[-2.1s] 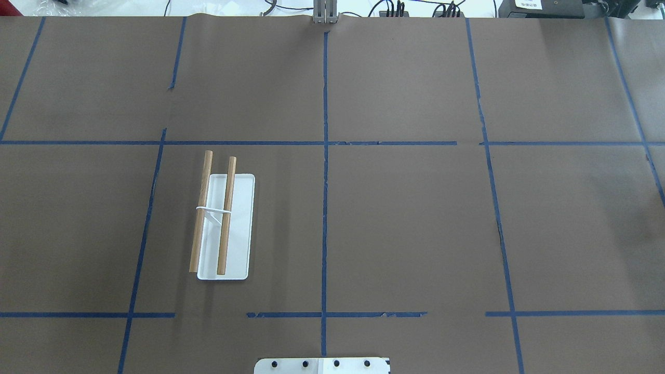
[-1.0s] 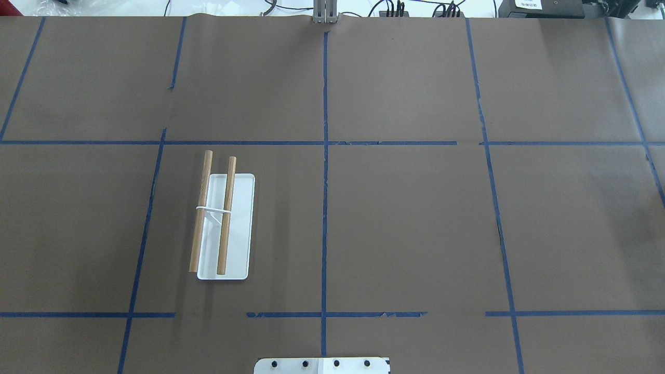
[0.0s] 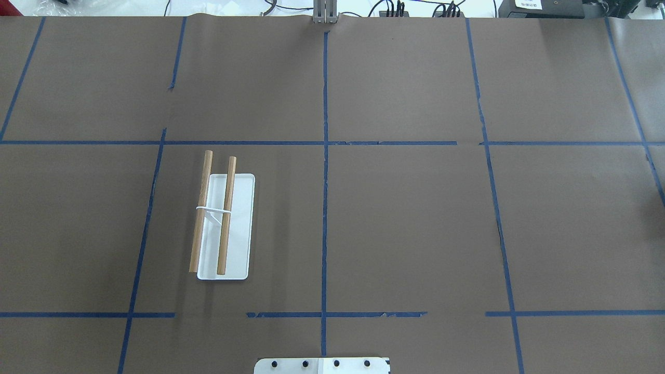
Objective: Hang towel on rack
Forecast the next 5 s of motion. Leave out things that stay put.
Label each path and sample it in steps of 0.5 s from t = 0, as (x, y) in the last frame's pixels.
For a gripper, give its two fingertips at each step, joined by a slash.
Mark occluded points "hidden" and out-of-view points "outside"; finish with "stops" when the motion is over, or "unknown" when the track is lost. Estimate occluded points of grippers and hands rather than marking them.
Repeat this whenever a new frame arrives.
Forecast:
purple towel: hidden hidden hidden hidden hidden hidden (615, 148) (544, 130) (415, 146) (383, 151) (334, 131)
robot's left gripper: outside outside outside outside outside outside outside outside/(22, 60) (99, 74)/(137, 54) (189, 109)/(228, 81) (252, 143)/(290, 108)
robot's right gripper: outside outside outside outside outside outside outside (583, 65)/(584, 65) (463, 87)/(464, 87) (389, 98)/(390, 98) (348, 75)/(349, 75)

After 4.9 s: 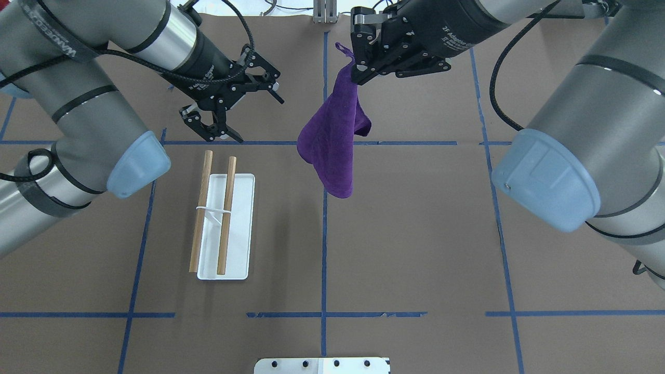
purple towel: (335, 131) (331, 132) (328, 133) (326, 137) (326, 145) (326, 153) (302, 168) (274, 182) (232, 186) (208, 184) (210, 184)
robot's left gripper: (242, 138)/(280, 103) (278, 151)/(313, 116) (285, 151)/(317, 119) (288, 152)/(320, 120) (300, 147)/(313, 135) (306, 141)/(307, 140) (300, 131)/(301, 130) (262, 152)/(263, 151) (194, 172)/(195, 172) (148, 167)/(149, 167) (148, 169)/(150, 167)
robot's right gripper: (354, 78)/(355, 78) (327, 75)/(328, 75) (315, 70)/(317, 71) (309, 66)/(310, 66) (310, 64)/(311, 65) (335, 79)/(341, 80) (391, 102)/(436, 112) (432, 95)/(481, 109) (446, 100)/(494, 115) (467, 94)/(514, 110) (475, 87)/(521, 105)

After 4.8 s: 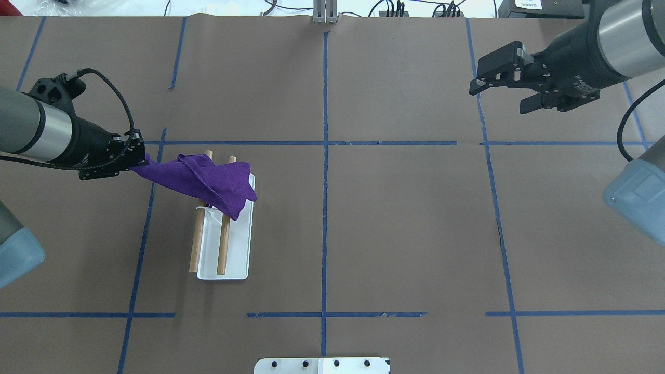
purple towel: (204, 183) (217, 185) stops
robot's left gripper: (147, 167)/(148, 167) (139, 173)/(158, 162) (110, 161)/(149, 148) (37, 107)/(78, 111) outside outside outside outside outside outside outside
robot's right gripper: (472, 90)/(518, 107) (479, 86)/(525, 104) (513, 82)/(559, 97) (598, 103)/(645, 104) outside outside outside outside outside outside outside

